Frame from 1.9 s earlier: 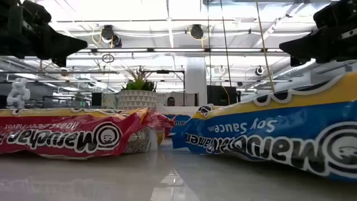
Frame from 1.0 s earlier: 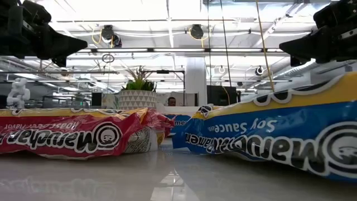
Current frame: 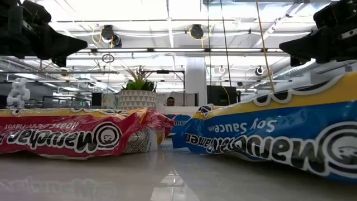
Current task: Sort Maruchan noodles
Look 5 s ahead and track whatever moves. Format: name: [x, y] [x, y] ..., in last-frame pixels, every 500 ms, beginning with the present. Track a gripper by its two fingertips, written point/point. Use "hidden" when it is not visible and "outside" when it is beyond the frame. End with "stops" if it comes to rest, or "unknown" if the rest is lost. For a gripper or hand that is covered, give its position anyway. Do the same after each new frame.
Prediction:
robot's right gripper: [281, 54]/[281, 54] [281, 54]/[281, 54] [281, 54]/[281, 54] [281, 54]/[281, 54] [281, 54]/[281, 54] [275, 34]/[275, 34] [245, 9]/[245, 9] [246, 26]/[246, 26] [282, 39]/[279, 44] [306, 81]/[297, 82] [312, 117]/[302, 115]

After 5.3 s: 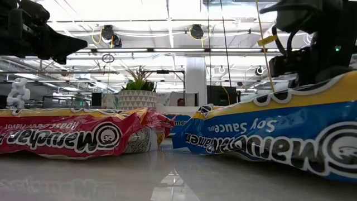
red and yellow Maruchan noodle packet: hidden hidden hidden hidden [229, 87] [215, 62] [205, 34] [199, 16] [195, 0] hidden [204, 0]
robot's left gripper: [88, 45]/[87, 44] [88, 45]/[87, 44] [88, 45]/[87, 44] [89, 47]/[89, 47] [89, 47]/[89, 47] [87, 45]/[87, 44] [89, 42]/[78, 26] [95, 28]/[79, 7] [136, 1]/outside [182, 3]/outside outside
robot's right gripper: [314, 130]/[305, 126] [302, 138]/[296, 135] [291, 134]/[291, 134] [262, 108]/[262, 108] [228, 55]/[228, 55] [213, 31]/[213, 31] outside outside outside outside outside

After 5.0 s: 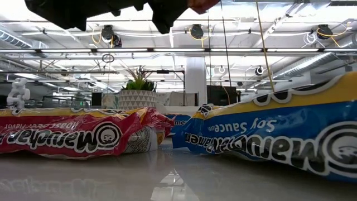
red and yellow Maruchan noodle packet: [204, 0] hidden hidden hidden hidden [181, 0] [179, 0] [177, 0] hidden hidden hidden

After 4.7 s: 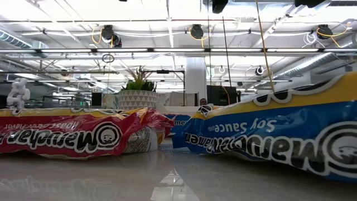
red and yellow Maruchan noodle packet: hidden hidden [176, 0] [178, 11] [182, 32] [184, 42] [186, 49] [188, 56] [194, 62] [199, 73] [186, 82]
robot's left gripper: outside outside outside [123, 6]/outside [118, 25]/[119, 9] [113, 33]/[112, 23] [115, 34]/[115, 26] [118, 33]/[120, 24] [119, 34]/[120, 26] [120, 33]/[120, 25] [122, 30]/[122, 22]
robot's right gripper: outside outside outside [182, 8]/[184, 14] [183, 35]/[187, 39] [191, 52]/[196, 55] [195, 66]/[200, 68] [185, 52]/[191, 55] [192, 57]/[198, 59] [199, 71]/[204, 73] [178, 78]/[184, 80]

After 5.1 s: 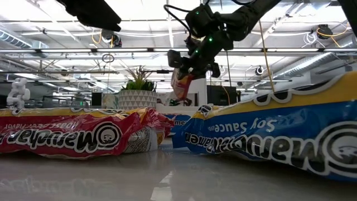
red and yellow Maruchan noodle packet: [182, 84] [190, 91] [195, 95] [200, 100] [200, 102] [200, 104] [197, 104] [196, 91] [197, 71] [199, 90] [202, 109]
robot's left gripper: [121, 31]/[121, 23] [120, 33]/[120, 24] [119, 34]/[119, 24] [119, 34]/[119, 24] [119, 34]/[120, 24] [119, 34]/[120, 24] [119, 34]/[119, 24] [119, 34]/[119, 24] [123, 27]/[123, 17] [125, 24]/[123, 13] [122, 29]/[120, 19]
robot's right gripper: [181, 79]/[187, 80] [188, 85]/[194, 85] [193, 91]/[199, 91] [198, 97]/[204, 97] [197, 97]/[204, 97] [197, 96]/[206, 96] [197, 97]/[202, 97] [197, 82]/[201, 82] [191, 56]/[194, 57] [193, 75]/[196, 76] [193, 82]/[199, 83]

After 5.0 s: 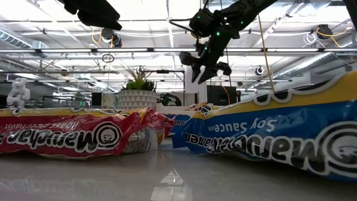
red and yellow Maruchan noodle packet: [202, 109] [202, 109] [202, 109] [203, 109] [202, 110] [200, 108] [198, 103] [200, 98] [203, 94] [204, 95] [204, 99]
robot's left gripper: [122, 29]/[120, 19] [123, 29]/[121, 18] [122, 30]/[120, 20] [121, 31]/[119, 21] [121, 31]/[119, 21] [121, 31]/[119, 22] [117, 37]/[114, 29] [117, 37]/[115, 28] [118, 36]/[116, 26] [119, 35]/[117, 25] [119, 33]/[118, 23]
robot's right gripper: [193, 82]/[199, 83] [191, 93]/[201, 95] [193, 103]/[203, 104] [195, 102]/[206, 102] [196, 106]/[205, 107] [196, 105]/[197, 105] [195, 89]/[195, 89] [202, 79]/[202, 79] [204, 75]/[204, 75] [206, 84]/[206, 84] [204, 84]/[205, 84]

